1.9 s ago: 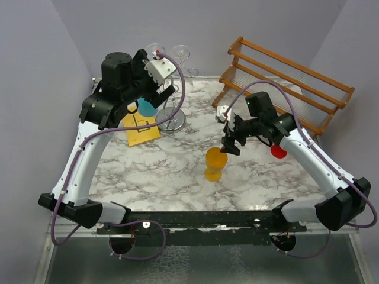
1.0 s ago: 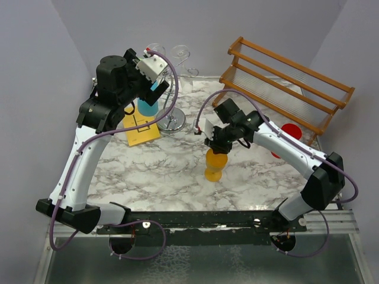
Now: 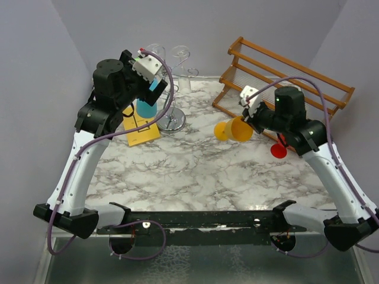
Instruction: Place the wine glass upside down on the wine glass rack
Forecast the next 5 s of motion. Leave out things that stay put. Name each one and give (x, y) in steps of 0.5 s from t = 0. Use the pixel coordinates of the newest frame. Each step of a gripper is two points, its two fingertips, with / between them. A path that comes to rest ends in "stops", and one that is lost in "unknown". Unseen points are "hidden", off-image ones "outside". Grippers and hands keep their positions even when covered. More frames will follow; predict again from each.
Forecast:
orange wine glass: (235, 130) (250, 114) (249, 101) (245, 89) (239, 86) (236, 88) (235, 90) (228, 95) (214, 84) (203, 81) (197, 86)
robot's left gripper: (139, 66)/(161, 85) (160, 61)/(181, 77) (175, 68)/(192, 78) (189, 73)/(201, 79) (203, 80)/(212, 84) (207, 84)/(211, 85) (209, 84)/(210, 85) (203, 83)/(203, 83) (186, 69)/(187, 69) (175, 62)/(175, 63) (176, 64)/(176, 64)
robot's right gripper: (241, 119)/(242, 117) (263, 104)/(264, 103) (267, 85)/(268, 83) (261, 77)/(262, 76) (254, 75)/(255, 74) (252, 77)/(253, 75) (250, 80)/(252, 78) (245, 93)/(262, 73) (245, 106)/(262, 84) (235, 132)/(246, 111) (233, 138)/(244, 116)

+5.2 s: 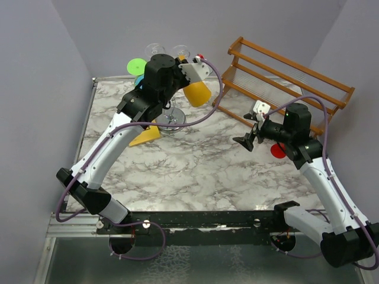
orange wine glass: (194, 88) (191, 96) (187, 99) (183, 101) (178, 105) (177, 109) (179, 112) (182, 113) (182, 112) (179, 109) (176, 107)
robot's left gripper: (176, 67)/(176, 68) (177, 73)/(177, 74) (175, 76)/(175, 76) (172, 81)/(172, 82) (168, 83)/(168, 83) (166, 87)/(166, 88) (170, 90)/(170, 90) (175, 90)/(175, 90) (177, 91)/(178, 93) (178, 91)/(179, 95) (179, 91)/(181, 100)

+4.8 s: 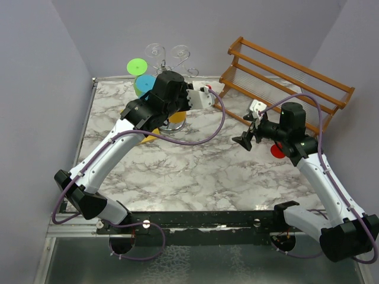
red wine glass: (286, 140) (286, 140) (286, 140) (286, 140) (286, 140) (286, 140) (271, 121) (266, 91) (260, 74) (255, 73) (254, 74)
robot's left gripper: (179, 91)/(180, 97) (180, 91)/(183, 104) (179, 82)/(189, 107) (176, 82)/(188, 108) (177, 83)/(188, 108) (177, 83)/(189, 108) (179, 83)/(193, 109) (188, 77)/(206, 97) (199, 75)/(217, 87) (213, 73)/(226, 79) (221, 77)/(228, 79)
robot's right gripper: (233, 138)/(243, 118) (238, 131)/(252, 111) (256, 127)/(276, 112) (274, 132)/(293, 124) (274, 138)/(284, 134) (278, 140)/(279, 139) (269, 122)/(270, 121) (264, 97)/(265, 96) (263, 81)/(264, 80) (261, 79)/(262, 78) (260, 80)/(261, 79)

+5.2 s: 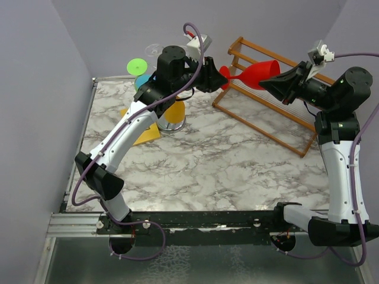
red wine glass: (253, 75) (253, 76) (242, 85) (221, 71) (215, 68) (215, 72) (213, 80) (208, 87) (204, 89) (201, 90) (200, 91)
robot's left gripper: (224, 78)/(228, 80) (224, 76)/(225, 76) (216, 73)/(216, 73) (193, 59)/(194, 59) (189, 52)/(189, 53) (194, 51)/(194, 52) (198, 59)/(198, 60) (197, 66)/(198, 66) (194, 68)/(194, 69) (192, 68)/(192, 68) (190, 70)/(190, 70)
robot's right gripper: (260, 81)/(260, 80) (259, 83)/(259, 82) (255, 92)/(259, 82) (253, 99)/(261, 83) (245, 120)/(253, 106) (244, 126)/(250, 112) stops

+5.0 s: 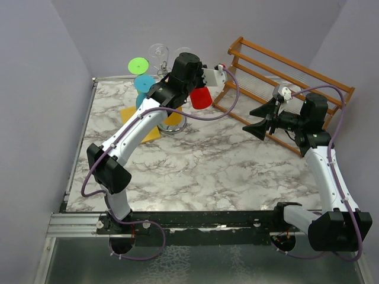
red wine glass: (200, 91) (200, 92) (198, 93) (197, 98) (200, 101) (202, 102) (204, 104) (205, 103) (203, 104) (200, 101) (195, 98)
robot's left gripper: (190, 70)/(190, 71) (190, 71)/(191, 71) (189, 73)/(189, 74) (187, 76)/(187, 77) (190, 79)/(191, 80) (193, 80)/(193, 81) (195, 82)/(195, 83) (197, 81)/(197, 83) (198, 81)/(199, 83) (199, 82)/(200, 85) (199, 81)/(202, 89)

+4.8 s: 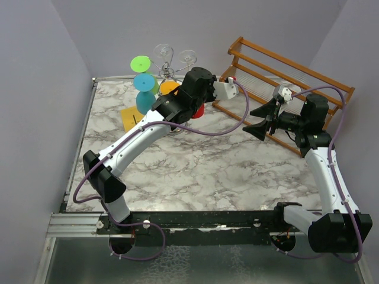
robot's left gripper: (200, 81)/(201, 86) (198, 78)/(204, 95) (186, 79)/(199, 104) (137, 74)/(160, 94) (101, 87)/(130, 93) (100, 88)/(129, 93) (98, 94)/(126, 98) (99, 97)/(127, 101) stops
robot's right gripper: (244, 127)/(250, 113) (243, 127)/(250, 113) (245, 124)/(256, 108) (252, 109)/(269, 93) (264, 99)/(288, 90) (272, 99)/(299, 89) (274, 102)/(300, 92) (277, 106)/(305, 95) (277, 109)/(305, 99) stops

